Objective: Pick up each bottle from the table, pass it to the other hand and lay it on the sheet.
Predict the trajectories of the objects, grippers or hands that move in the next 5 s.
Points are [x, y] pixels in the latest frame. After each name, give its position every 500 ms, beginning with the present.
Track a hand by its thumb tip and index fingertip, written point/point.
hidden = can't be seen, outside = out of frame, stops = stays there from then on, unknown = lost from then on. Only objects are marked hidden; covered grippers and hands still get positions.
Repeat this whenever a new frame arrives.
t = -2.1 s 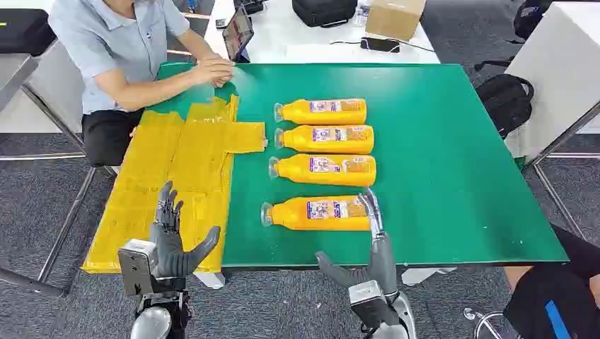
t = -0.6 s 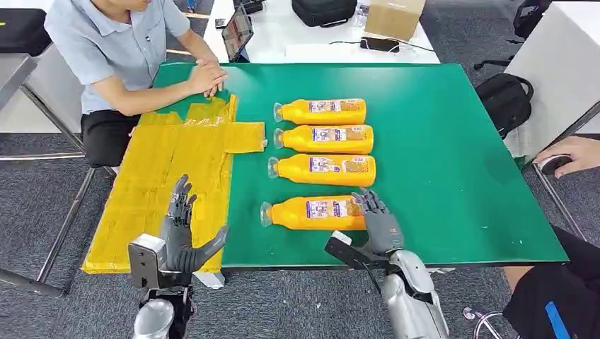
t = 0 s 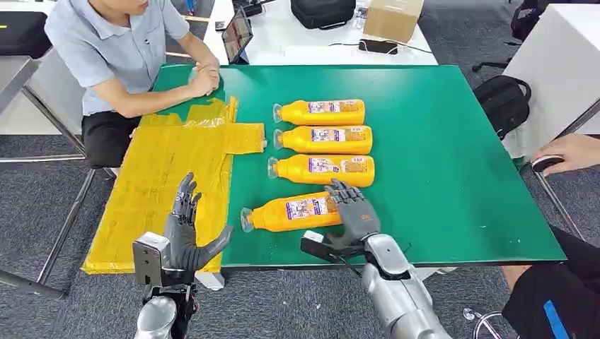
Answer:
orange detergent bottle: [302, 212] [302, 211] [306, 205] [308, 207] [310, 194] [299, 186] [237, 211] [223, 228] [222, 233] [224, 233] [234, 204]
left robot hand: [230, 227]/[190, 173] [230, 227]/[192, 173] [232, 227]/[194, 172] [227, 221]/[188, 170] [219, 214]/[180, 171] [234, 223]/[203, 171] [263, 241]/[238, 167] [257, 247]/[230, 176] [252, 250]/[228, 200] [251, 249]/[235, 208] [250, 224]/[228, 191]
right robot hand: [317, 238]/[326, 186] [317, 235]/[326, 186] [321, 226]/[333, 186] [329, 229]/[338, 194] [333, 225]/[342, 189] [321, 221]/[334, 178] [277, 238]/[277, 184] [264, 257]/[254, 204] [252, 272]/[248, 212] [255, 280]/[252, 214] [268, 270]/[273, 197]
human hand (person in black shorts) on the right: [544, 173]/[532, 159] [533, 175]/[522, 162] [535, 179]/[523, 166] [563, 164]/[546, 160] [579, 170]/[563, 166] [583, 212]/[572, 201] [583, 265]/[571, 245] [582, 268]/[571, 250] [583, 261]/[569, 243] [585, 232]/[575, 224] [587, 226]/[578, 219]

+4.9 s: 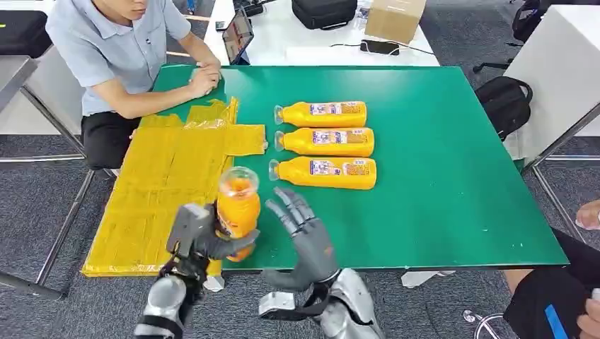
orange detergent bottle: [238, 214] [217, 166] [210, 166] [193, 204] [192, 209] [199, 215] [199, 215] [199, 215] [199, 215] [189, 166] [194, 110]
orange detergent bottle: [324, 172] [324, 172] [324, 172] [324, 172] [324, 172] [324, 172] [324, 172] [336, 197] [336, 206] stops
left robot hand: [257, 233]/[230, 202] [223, 189]/[221, 147] [214, 190]/[215, 147] [193, 223]/[209, 185] [197, 228]/[211, 183] [214, 216]/[225, 169] [219, 197]/[214, 140] [206, 163]/[170, 103] [199, 198]/[151, 136] [213, 214]/[169, 152] [220, 218]/[179, 155]
right robot hand: [263, 274]/[267, 202] [288, 252]/[297, 174] [285, 255]/[292, 177] [274, 249]/[272, 170] [267, 248]/[260, 172] [263, 253]/[257, 177] [262, 268]/[261, 188] [294, 228]/[316, 168] [363, 229]/[373, 179] [366, 243]/[380, 193] [363, 234]/[371, 187]
human hand (man in light shirt) on the left: [213, 73]/[217, 82] [213, 73]/[217, 82] [214, 73]/[218, 83] [214, 73]/[218, 83] [218, 90]/[226, 100] [223, 101]/[231, 108] [238, 103]/[247, 115] [295, 184]/[290, 203] [280, 184]/[275, 210] [225, 165]/[210, 181] [227, 113]/[218, 126]
human hand (man in light shirt) on the right: [201, 68]/[201, 85] [201, 68]/[201, 85] [201, 68]/[199, 84] [201, 68]/[195, 83] [174, 23]/[179, 22] [170, 4]/[175, 8] [173, 11]/[178, 2] [181, 21]/[193, 6] [183, 22]/[196, 7] [161, 16]/[176, 2] [156, 13]/[168, 1]
human hand (person in black shorts) on the right: [586, 226]/[577, 218] [592, 229]/[585, 223] [590, 231]/[580, 224] [588, 233]/[579, 224] [588, 233]/[578, 224] [590, 224]/[581, 215] [596, 180]/[590, 174] [580, 158]/[577, 142] [562, 165]/[550, 150] [542, 167]/[532, 150] [529, 181]/[516, 165]
human hand (person in black shorts) on the left: [595, 297]/[587, 305] [536, 264]/[518, 273] [511, 273]/[495, 284] [518, 270]/[503, 279] [550, 258]/[529, 264] [583, 259]/[566, 272] outside outside outside outside outside

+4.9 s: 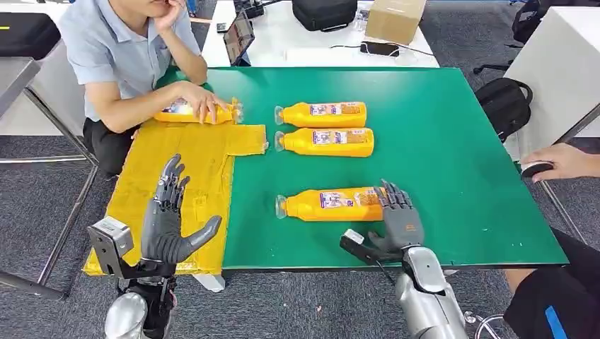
orange detergent bottle: [335, 204] [333, 204] [330, 199] [328, 196] [309, 157] [277, 183] [245, 209] [232, 217] [231, 213] [230, 209] [212, 188]
left robot hand: [219, 218]/[178, 155] [224, 218]/[185, 155] [228, 217]/[190, 156] [225, 214]/[187, 150] [245, 216]/[207, 160] [254, 224]/[219, 161] [264, 231]/[230, 162] [266, 231]/[235, 166] [263, 227]/[237, 171] [260, 223]/[239, 176] [237, 203]/[212, 166]
right robot hand: [366, 235]/[375, 188] [352, 228]/[353, 183] [341, 217]/[348, 181] [342, 213]/[348, 182] [307, 196]/[330, 163] [289, 216]/[294, 175] [270, 237]/[257, 188] [259, 249]/[242, 191] [252, 254]/[242, 189] [246, 260]/[241, 186] [234, 273]/[227, 193]
human hand (man in light shirt) on the left: [228, 107]/[216, 120] [223, 140]/[226, 149] [222, 141]/[225, 150] [222, 140]/[225, 149] stops
human hand (man in light shirt) on the right: [158, 14]/[172, 1] [148, 11]/[152, 1] [143, 22]/[143, 5] [143, 19]/[142, 2] [147, 15]/[145, 1] [148, 15]/[144, 3] [150, 16]/[143, 4] [149, 16]/[142, 4] [148, 15]/[140, 3] [148, 14]/[138, 2] [143, 13]/[133, 1]
human hand (person in black shorts) on the right: [533, 179]/[520, 162] [512, 191]/[498, 176] [508, 183]/[502, 167] [555, 172]/[532, 169] [580, 195]/[569, 184] [584, 236]/[573, 221] [588, 277]/[577, 258] outside outside outside outside

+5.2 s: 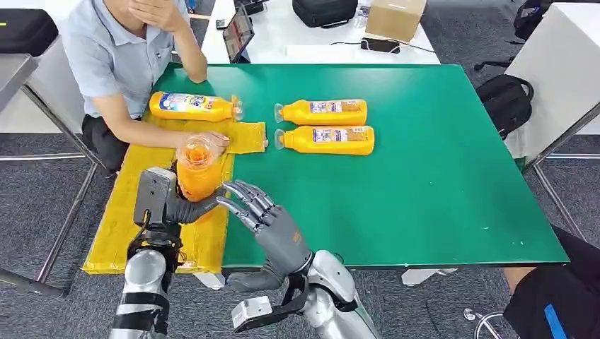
orange detergent bottle: [200, 174] [203, 159] [181, 171] [185, 186] [190, 197] [198, 202] [198, 202] [198, 202] [194, 180] [189, 152] [186, 129]
orange detergent bottle: [325, 140] [325, 140] [325, 140] [325, 140] [325, 140] [325, 140] [335, 175] [331, 203] [330, 208] stops
left robot hand: [223, 191]/[194, 157] [225, 175]/[187, 142] [202, 190]/[192, 147] [205, 205]/[199, 165] [211, 209]/[211, 169] [223, 197]/[232, 154] [202, 168]/[179, 130] [182, 169]/[133, 127] [180, 176]/[123, 131] [181, 183]/[121, 136] [185, 190]/[123, 142]
right robot hand: [228, 281]/[217, 199] [232, 275]/[222, 195] [223, 297]/[200, 199] [222, 300]/[196, 199] [221, 300]/[195, 200] [221, 298]/[196, 202] [242, 296]/[262, 195] [310, 252]/[361, 185] [331, 242]/[374, 185] [337, 243]/[364, 189] [342, 243]/[357, 191]
human hand (man in light shirt) on the left: [226, 138]/[227, 146] [224, 136]/[225, 144] [222, 132]/[224, 140] [223, 131]/[225, 139] [229, 127]/[231, 136] [243, 119]/[245, 128] [290, 163]/[286, 180] [292, 189]/[289, 208] [264, 178]/[260, 194] [230, 158]/[226, 170] [200, 145]/[195, 155]
human hand (man in light shirt) on the right: [140, 12]/[129, 1] [141, 13]/[130, 3] [142, 14]/[132, 4] [144, 15]/[134, 4] [145, 15]/[136, 4] [148, 12]/[139, 2] [163, 14]/[154, 4] [167, 12]/[159, 2] [156, 11]/[146, 2] [141, 11]/[130, 1] [128, 12]/[116, 2]
human hand (person in black shorts) on the right: outside [547, 308]/[529, 323] [518, 310]/[491, 321] [548, 288]/[524, 301] [565, 274]/[544, 288] outside outside [592, 188]/[579, 177] [577, 181]/[564, 168] [558, 171]/[546, 156] [541, 164]/[529, 147]

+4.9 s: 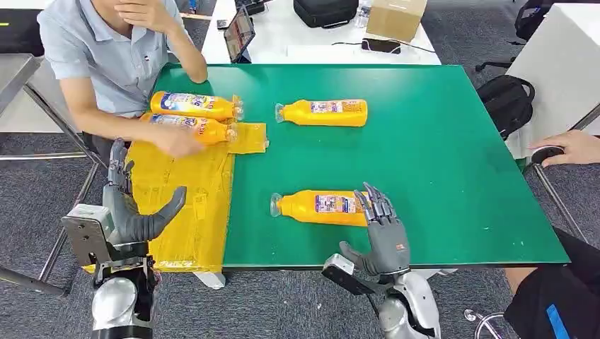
orange detergent bottle: [330, 208] [330, 207] [330, 206] [330, 204] [329, 196] [329, 197] [324, 155] [264, 169] [239, 208] [245, 220] [247, 217]
left robot hand: [183, 188]/[120, 140] [194, 197]/[137, 150] [205, 206]/[154, 160] [207, 207]/[158, 165] [214, 210]/[168, 167] [214, 211]/[170, 168] [236, 215]/[200, 163] [265, 233]/[234, 175] [267, 241]/[240, 165] [266, 247]/[236, 181] [267, 241]/[238, 193]
right robot hand: [341, 244]/[356, 192] [343, 237]/[359, 186] [345, 230]/[362, 181] [344, 226]/[361, 178] [341, 217]/[352, 182] [343, 218]/[354, 183] [329, 192]/[352, 151] [286, 208]/[300, 155] [270, 243]/[259, 192] [268, 249]/[260, 205] [268, 250]/[262, 206]
human hand (man in light shirt) on the left: [203, 141]/[199, 152] [186, 158]/[180, 170] [169, 175]/[162, 188] [168, 178]/[160, 191] [171, 180]/[163, 192] [170, 180]/[161, 193] [168, 180]/[162, 190] [167, 180]/[163, 189] [164, 180]/[160, 189] [158, 180]/[155, 189] [153, 179]/[150, 189]
human hand (man in light shirt) on the right: [128, 11]/[116, 1] [128, 14]/[117, 5] [128, 17]/[118, 10] [128, 18]/[119, 10] [129, 19]/[120, 12] [132, 21]/[124, 14] [130, 17]/[120, 9] stops
human hand (person in black shorts) on the right: [543, 164]/[531, 147] [534, 165]/[524, 148] [526, 166]/[517, 150] [515, 178]/[507, 163] [518, 177]/[510, 162] [587, 168]/[562, 163] [595, 209]/[583, 196] [594, 261]/[586, 240] [597, 271]/[590, 252] [594, 274]/[584, 254] [589, 278]/[573, 256]

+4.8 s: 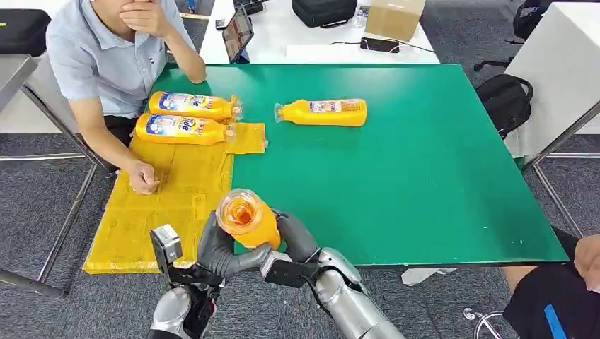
orange detergent bottle: [249, 221] [244, 210] [239, 200] [234, 189] [211, 184] [188, 178] [191, 188] [193, 197] [195, 203] stops
orange detergent bottle: [322, 112] [322, 112] [322, 112] [322, 112] [322, 112] [322, 112] [322, 112] [322, 112] [323, 113] [325, 150] [325, 207]
left robot hand: [269, 246]/[240, 197] [265, 233]/[235, 188] [260, 219]/[230, 179] [256, 205]/[225, 170] [229, 202]/[216, 165] [203, 199]/[206, 159] [216, 198]/[218, 153] [230, 197]/[229, 146] [240, 186]/[229, 131] [216, 167]/[172, 115] [190, 176]/[123, 127]
right robot hand: [270, 250]/[263, 209] [264, 250]/[260, 203] [258, 250]/[257, 196] [251, 250]/[253, 190] [245, 255]/[242, 199] [238, 260]/[232, 209] [229, 266]/[220, 212] [221, 273]/[208, 216] [216, 280]/[203, 220] [254, 263]/[272, 198] [327, 228]/[379, 168]
human hand (man in light shirt) on the left: [156, 180]/[153, 189] [150, 179]/[145, 188] [144, 178]/[138, 187] [138, 177]/[130, 185] [111, 180]/[108, 192] [83, 184]/[85, 198] [131, 144]/[134, 158] [178, 104]/[182, 119] [246, 92]/[244, 106] [298, 145]/[289, 160] [275, 190]/[272, 213]
human hand (man in light shirt) on the right: [130, 14]/[122, 6] [131, 13]/[123, 5] [132, 12]/[124, 4] [133, 11]/[125, 3] [133, 11]/[124, 3] [132, 11]/[124, 3] [134, 11]/[125, 3] [135, 11]/[127, 3] [142, 11]/[134, 3] [159, 12]/[151, 3] [165, 11]/[157, 3]
human hand (person in black shorts) on the right: [590, 280]/[577, 258] [588, 274]/[567, 254] [587, 268]/[558, 251] [586, 262]/[548, 248] [588, 262]/[563, 246] [590, 262]/[578, 243] [590, 260]/[580, 242] [591, 257]/[581, 241] [592, 256]/[581, 241] outside outside

